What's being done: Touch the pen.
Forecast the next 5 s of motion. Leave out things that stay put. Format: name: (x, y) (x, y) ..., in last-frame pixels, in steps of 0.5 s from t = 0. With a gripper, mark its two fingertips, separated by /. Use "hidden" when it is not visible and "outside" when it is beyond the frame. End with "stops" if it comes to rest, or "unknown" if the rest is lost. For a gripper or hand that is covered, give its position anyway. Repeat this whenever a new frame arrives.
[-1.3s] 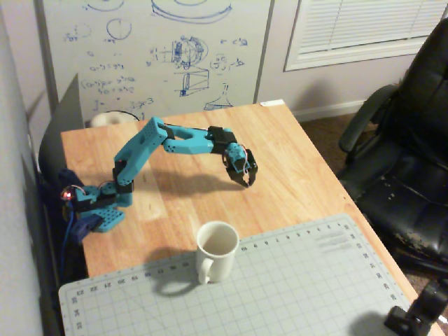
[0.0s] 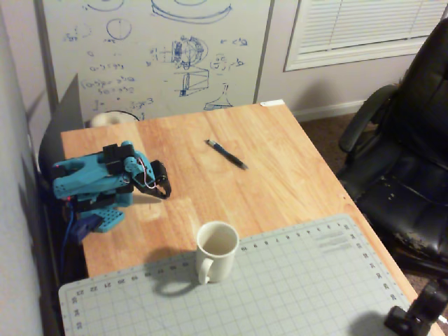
robot gripper: (165, 199)/(169, 197) (182, 179)/(185, 177) (206, 165)/(209, 162) (230, 161)/(235, 159) (238, 159)/(243, 157) (238, 162)/(243, 162) (236, 160)/(241, 160) (236, 159)/(241, 160) (235, 163)/(240, 164) stops

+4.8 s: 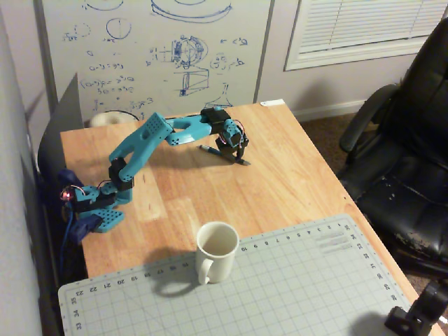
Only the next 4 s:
robot gripper: (233, 162)/(238, 162) (231, 160)/(236, 160) (231, 157)/(235, 157) (232, 155)/(236, 154) stops

